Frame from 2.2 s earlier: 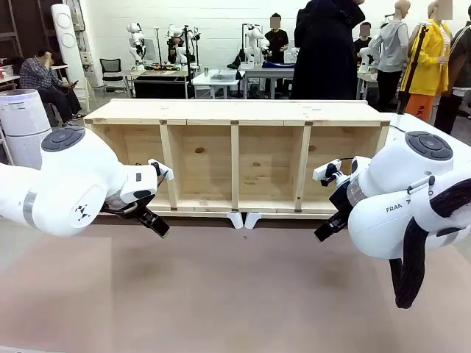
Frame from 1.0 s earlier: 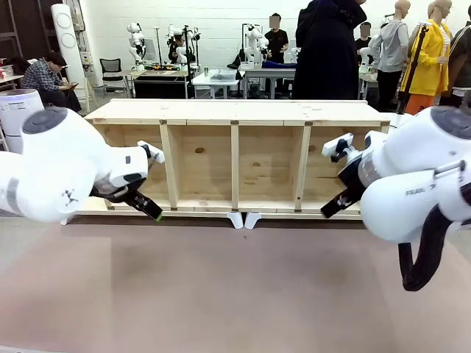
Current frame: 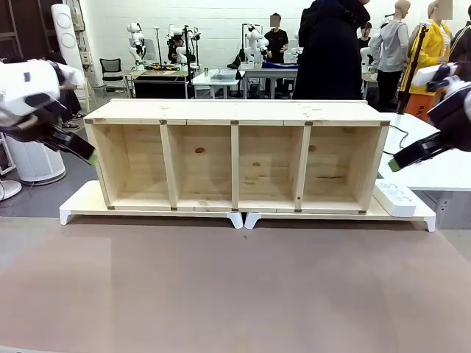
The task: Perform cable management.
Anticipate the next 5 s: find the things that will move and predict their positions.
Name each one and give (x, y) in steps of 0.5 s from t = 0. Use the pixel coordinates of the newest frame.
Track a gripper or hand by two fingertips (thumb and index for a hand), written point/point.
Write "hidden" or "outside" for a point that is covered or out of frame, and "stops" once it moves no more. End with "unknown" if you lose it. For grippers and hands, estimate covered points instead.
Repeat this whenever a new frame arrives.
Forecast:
black power cable with plug: (395, 143) (395, 143) (397, 154) (396, 152) (365, 130) (254, 78) hidden hidden hidden hidden hidden
hand on the left: outside (418, 154)/(412, 157) (428, 158)/(426, 164) (412, 136)/(420, 140) (344, 65)/(350, 71) (183, 51)/(177, 54) outside outside outside outside outside
hand on the right: outside outside outside outside (373, 99)/(373, 106) (333, 99)/(338, 104) outside outside outside outside outside
robot's left gripper: (94, 160)/(61, 147) (48, 145)/(10, 135) (33, 136)/outside (37, 140)/outside stops
robot's right gripper: (430, 154)/(395, 166) (470, 146)/(430, 158) outside/(439, 161) stops

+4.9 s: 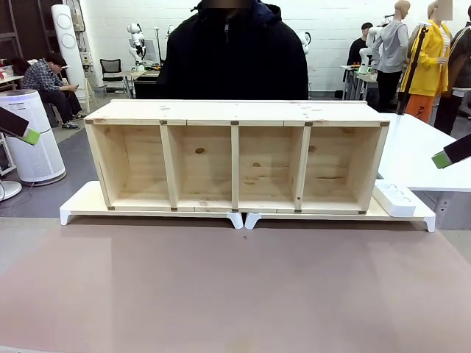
black power cable with plug: hidden hidden hidden (178, 227) (174, 237) (173, 242) (166, 251) (159, 258) (155, 259) stops
robot's right gripper: outside/(439, 161) outside/(439, 161) outside/(439, 161) outside/(439, 161) outside/(439, 161) outside/(439, 161) outside/(439, 161) outside/(439, 161) outside/(439, 161) outside/(439, 161) (424, 145)/(390, 165)

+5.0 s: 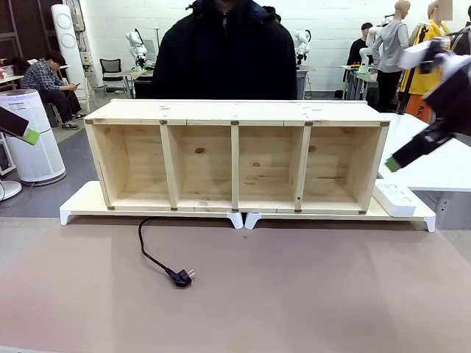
robot's right gripper: (424, 145)/(390, 165) (349, 153)/(323, 178) (268, 186)/(246, 211) (220, 214)/(199, 237) (201, 238)/(180, 259) (181, 246)/(158, 265) (185, 248)/(161, 268) (187, 249)/(164, 269) (188, 249)/(164, 269) (187, 252)/(164, 273) (183, 262)/(162, 286)

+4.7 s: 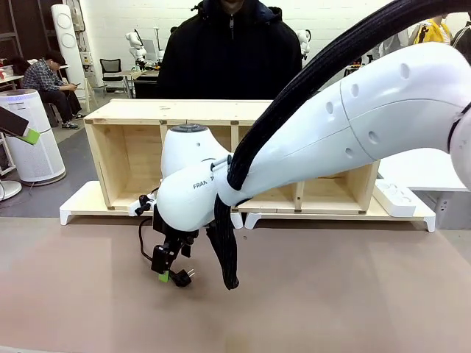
black power cable with plug: (155, 259) (155, 259) (155, 259) (156, 259) (158, 260) (158, 260) (158, 260) (159, 260) (184, 258) (211, 255) (248, 241)
robot's right gripper: (184, 258)/(163, 280) (183, 261)/(164, 286) (178, 262)/(161, 285) (174, 270)/(166, 281) (171, 274)/(170, 276) (174, 273)/(171, 276) (173, 273)/(171, 276) (173, 273)/(171, 276) (191, 268)/(188, 272) (221, 269)/(218, 273) (266, 257)/(262, 261)

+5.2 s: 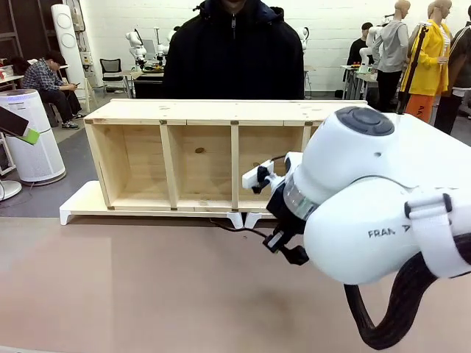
black power cable with plug: (263, 236) (268, 228) (272, 219) (286, 211) (312, 204) (338, 196) (354, 193) (356, 186) (351, 172) (345, 174) (343, 177)
robot's right gripper: (276, 246)/(273, 250) (289, 225)/(285, 227) (293, 222)/(289, 225) (295, 226)/(291, 228) (333, 214)/(328, 216) (403, 190)/(398, 191) (439, 186)/(433, 186) (443, 177)/(438, 177) (432, 147)/(428, 148) (423, 140)/(419, 141) (416, 137)/(411, 137)

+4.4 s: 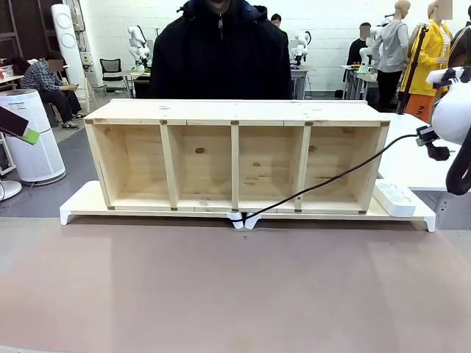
black power cable with plug: (346, 173) (344, 176) (342, 180) (341, 181) (341, 181) (341, 181) (341, 181) (342, 187) (342, 198) (343, 203) (344, 214)
hand on the right: outside outside outside outside (417, 145)/(419, 156) (415, 143)/(422, 155) (416, 147)/(419, 161) (415, 149)/(419, 165) (416, 152)/(422, 169) (411, 160)/(425, 173) (416, 164)/(430, 178)
robot's right gripper: (425, 141)/(420, 142) (417, 137)/(413, 138) (413, 137)/(409, 138) (414, 138)/(409, 139) (414, 138)/(409, 139) (414, 138)/(409, 139) (415, 138)/(408, 139) (424, 137)/(403, 141) (427, 136)/(402, 140) stops

